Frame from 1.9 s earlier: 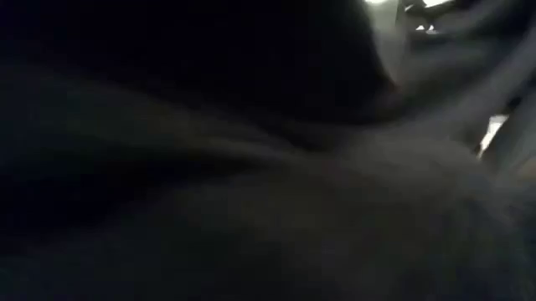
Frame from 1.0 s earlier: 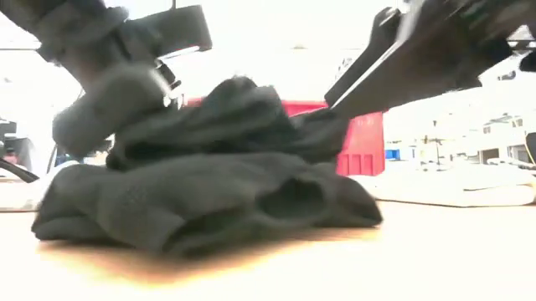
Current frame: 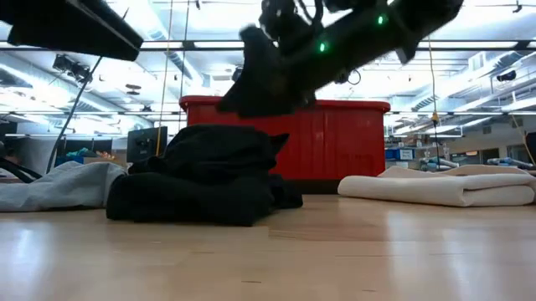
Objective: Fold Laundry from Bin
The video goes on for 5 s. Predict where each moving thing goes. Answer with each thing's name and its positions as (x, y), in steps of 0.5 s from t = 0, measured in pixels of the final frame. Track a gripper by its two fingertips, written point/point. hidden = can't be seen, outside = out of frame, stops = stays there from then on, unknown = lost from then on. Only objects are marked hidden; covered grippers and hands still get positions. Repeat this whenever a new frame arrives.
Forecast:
black garment: (205, 180) (205, 181) (205, 183) (213, 186) (290, 179) (290, 179) (289, 179) (287, 179) (304, 180) (333, 181) (361, 181)
robot's left gripper: (144, 44)/(140, 56) (161, 81)/(164, 93) (177, 100)/(183, 110) (220, 153)/(216, 168) (301, 78)/(311, 75) (271, 111)/(263, 124) (239, 144)/(201, 190) (234, 137)/(182, 187) (243, 149)/(198, 189) (275, 149)/(223, 195) (313, 167)/(256, 226)
robot's right gripper: (220, 104)/(239, 111) (268, 174)/(276, 165) (254, 104)/(267, 104) (291, 150)/(299, 146) (388, 90)/(389, 86) (419, 108)/(419, 102) (416, 113)/(415, 109) (413, 110)/(413, 107) (408, 100)/(407, 100) (404, 98)/(403, 99) (401, 79)/(391, 83)

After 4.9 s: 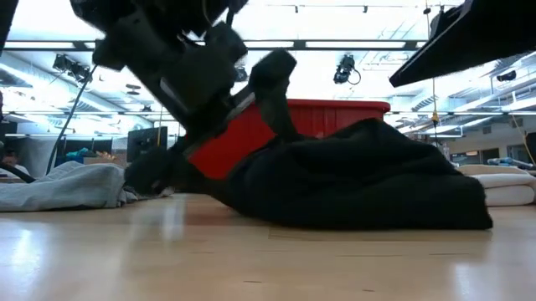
black garment: (356, 181) (383, 181) (356, 145) (255, 159) (283, 146) (279, 161) (269, 172) (259, 177) (258, 178) (258, 178) (266, 170)
robot's left gripper: (304, 157)/(247, 213) (312, 180)/(283, 215) (283, 109)/(277, 118) (197, 123)/(188, 128) (208, 85)/(198, 91) (214, 93)/(184, 107) (244, 34)/(240, 14) (301, 131)/(291, 129) outside outside outside
robot's right gripper: (401, 83)/(392, 85) (402, 81)/(392, 84) (417, 41)/(404, 51) (387, 55)/(381, 62) (384, 58)/(377, 66) (386, 59)/(379, 67) (387, 57)/(379, 66) (389, 62)/(381, 69) (424, 9)/(400, 24) (402, 122)/(371, 127) (347, 154)/(345, 154)

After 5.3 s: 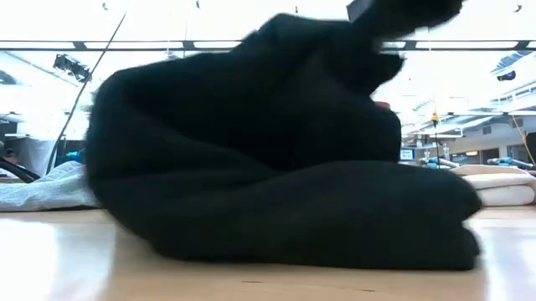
black garment: (279, 159) (347, 132) (255, 100) (260, 105) (265, 110) (262, 113) (261, 109) (274, 81) (324, 53) (373, 25) (310, 11)
robot's left gripper: outside (269, 37)/(267, 39) (199, 128)/(199, 128) (197, 164)/(197, 164) (219, 178)/(219, 179) (208, 177)/(208, 177) (225, 148)/(224, 148) (271, 7)/(274, 6) outside outside (310, 39)/(306, 59)
robot's right gripper: (332, 53)/(332, 53) outside outside outside outside outside outside outside outside outside outside

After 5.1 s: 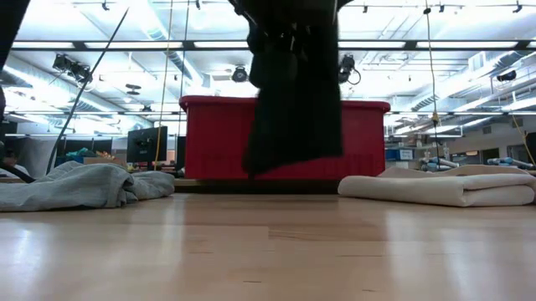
black garment: (297, 8) (318, 29) (343, 54) (352, 67) (381, 82) (372, 105) (382, 159) (388, 191) (386, 193) (355, 190) (285, 173)
robot's left gripper: (309, 42)/(305, 62) outside outside outside outside outside outside (360, 13)/outside (428, 95)/(446, 86) (343, 194)/(345, 198) (314, 81)/(315, 81)
robot's right gripper: outside outside outside outside outside outside outside outside (426, 18)/(418, 34) (428, 43)/(422, 54) (462, 61)/(433, 78)

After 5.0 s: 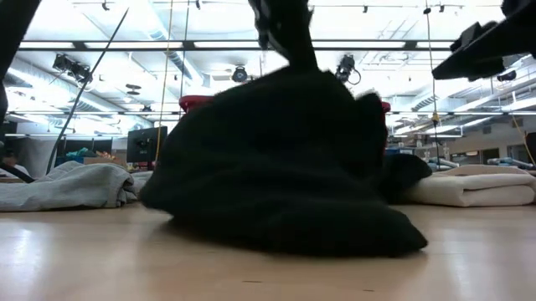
black garment: (285, 173) (281, 174) (275, 181) (278, 186) (274, 177) (271, 169) (269, 155) (271, 122) (268, 89) (267, 78) (270, 74)
robot's left gripper: (314, 81)/(315, 81) (261, 89)/(262, 88) (216, 66)/(218, 65) (309, 55)/(319, 50) (294, 145)/(302, 155) (246, 170)/(246, 170) (260, 43)/(261, 42) outside outside outside outside
robot's right gripper: (462, 61)/(433, 78) (431, 138)/(411, 140) (405, 199)/(387, 197) (382, 184)/(371, 186) (392, 186)/(379, 187) (404, 195)/(388, 193) (421, 164)/(397, 160) (426, 141)/(397, 138) (411, 113)/(378, 119) outside outside

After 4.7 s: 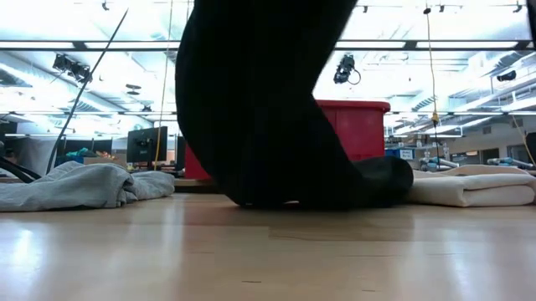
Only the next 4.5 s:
black garment: (268, 75) (271, 74) (314, 88) (321, 134) (327, 171) (327, 172) (304, 167) (290, 133) (309, 105) (329, 82)
robot's left gripper: outside outside outside outside outside (370, 94)/outside outside outside outside outside
robot's right gripper: outside outside outside outside outside outside outside outside outside/(515, 98) (432, 29)/(404, 37)

